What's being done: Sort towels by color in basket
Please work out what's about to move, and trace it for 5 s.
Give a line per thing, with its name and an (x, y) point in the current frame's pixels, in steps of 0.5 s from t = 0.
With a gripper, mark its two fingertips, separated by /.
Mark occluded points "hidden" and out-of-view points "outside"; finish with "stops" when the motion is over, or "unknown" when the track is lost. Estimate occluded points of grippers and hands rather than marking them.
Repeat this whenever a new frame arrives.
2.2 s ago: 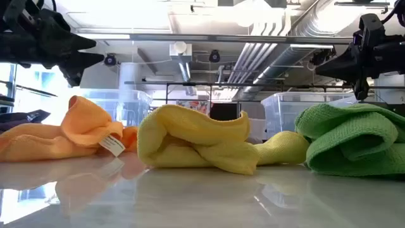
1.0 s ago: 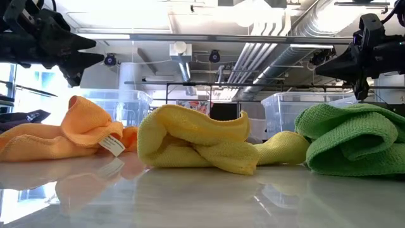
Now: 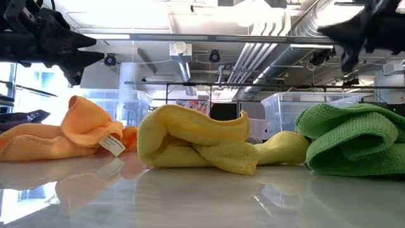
dark green towel: hidden hidden hidden hidden hidden hidden hidden hidden (353, 105) (338, 99) (318, 90)
robot's left gripper: (103, 55)/(96, 44) (104, 57)/(98, 44) (101, 19)/(92, 6) (103, 25)/(94, 14) (103, 25)/(94, 14) (101, 16)/(94, 6) (101, 17)/(94, 7) (100, 15)/(91, 5) (98, 14)/(89, 4) (98, 12)/(89, 2) (98, 11)/(88, 0)
robot's right gripper: (317, 30)/(317, 30) (305, 55)/(305, 56) (317, 54)/(306, 62) (315, 54)/(303, 65) (343, 104)/(341, 108) (344, 124)/(348, 124) (355, 145)/(367, 142) (351, 162)/(356, 160) (340, 126)/(341, 125) (299, 36)/(300, 36) (309, 83)/(310, 83)

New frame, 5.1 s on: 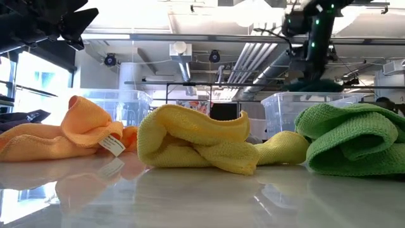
robot's left gripper: (98, 10)/(88, 0) (98, 11)/(88, 0) (98, 11)/(88, 0) (102, 19)/(94, 11) (127, 36)/(124, 30) (163, 40)/(162, 36) (180, 48)/(180, 45) (212, 68)/(216, 65) (222, 110)/(233, 110) (229, 131)/(239, 135) (232, 141)/(233, 142)
robot's right gripper: (308, 90)/(309, 89) (307, 99)/(315, 98) (294, 60)/(303, 61) (290, 45)/(287, 53) (293, 106)/(296, 109) (265, 107)/(271, 108) (255, 111)/(262, 112) (256, 111)/(262, 113) (256, 111)/(262, 113) (257, 112)/(263, 114) (267, 112)/(270, 114)

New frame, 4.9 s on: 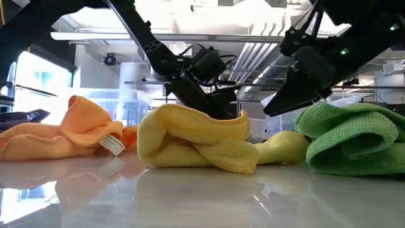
gray towel: (240, 142) (247, 116) (246, 88) (244, 60) (255, 54) (262, 66) (262, 62) (276, 56) (302, 68) (303, 100) (300, 117)
robot's left gripper: (231, 139)/(235, 142) (243, 94)/(243, 94) (208, 21)/(208, 21) (203, 20)/(203, 20) (236, 27)/(236, 27) (245, 36)/(245, 36) (247, 31)/(248, 28) (199, 57)/(203, 59) (198, 63)/(201, 65) stops
robot's right gripper: (264, 112)/(268, 115) (268, 110)/(272, 111) (269, 111)/(273, 112) (284, 122)/(288, 120) (330, 40)/(329, 47) (290, 31)/(291, 37) (261, 49)/(262, 51) (279, 18)/(279, 18) (303, 64)/(303, 64) (304, 84)/(308, 84) (270, 64)/(275, 69)

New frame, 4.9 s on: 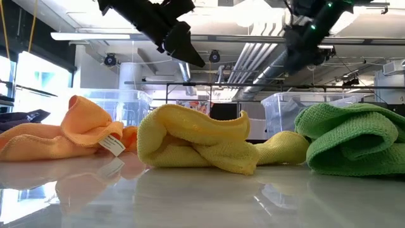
pink towel: hidden hidden hidden hidden hidden (159, 47) (130, 76) (101, 106) (84, 124) stops
robot's left gripper: (200, 62)/(203, 64) (178, 86)/(181, 89) (150, 131)/(155, 133) (152, 138)/(153, 139) (170, 116)/(170, 116) (158, 14)/(158, 14) (117, 38)/(117, 38) (111, 60)/(112, 62) (129, 60)/(132, 62) (160, 52)/(161, 52) (98, 73)/(98, 72)
robot's right gripper: (282, 72)/(288, 75) (245, 43)/(246, 52) (270, 66)/(272, 77) (271, 75)/(273, 84) (271, 86)/(273, 93) stops

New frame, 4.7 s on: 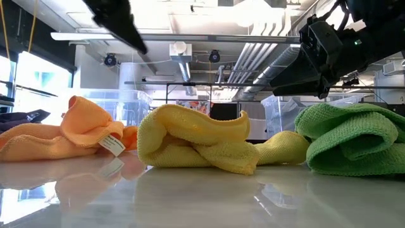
purple towel: (19, 125) (19, 125) (18, 126) (39, 114) (95, 81) (150, 49) (188, 41) (215, 50) (234, 58) (233, 62) (263, 63)
robot's left gripper: (147, 53)/(147, 51) (63, 80)/(66, 80) (28, 104)/(38, 107) (8, 143)/(16, 145) (52, 125)/(52, 126) (138, 43)/(138, 43) (195, 3)/(196, 2) (210, 16)/(210, 16) (230, 33)/(230, 32) (229, 33)/(228, 24) (192, 61)/(194, 58)
robot's right gripper: (270, 85)/(273, 93) (270, 85)/(273, 93) (271, 87)/(274, 94) (272, 89)/(274, 95) (271, 88)/(274, 95) (272, 87)/(275, 94) (298, 20)/(298, 31) (282, 30)/(280, 41) (241, 41)/(242, 51) (227, 54)/(228, 55) (278, 39)/(278, 39)

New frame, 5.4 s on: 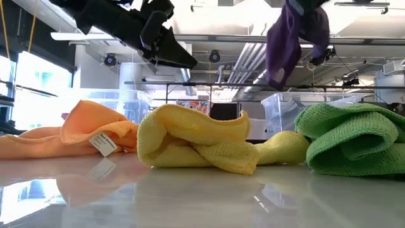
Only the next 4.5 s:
purple towel: (294, 39) (301, 79) (305, 105) (304, 111) (304, 117) (307, 117) stops
robot's right gripper: (303, 12)/(303, 12) (302, 80)/(302, 80) (312, 103)/(317, 101) (302, 74)/(310, 73) (291, 117)/(293, 117) (292, 96)/(298, 97) (281, 40)/(284, 46) outside outside outside

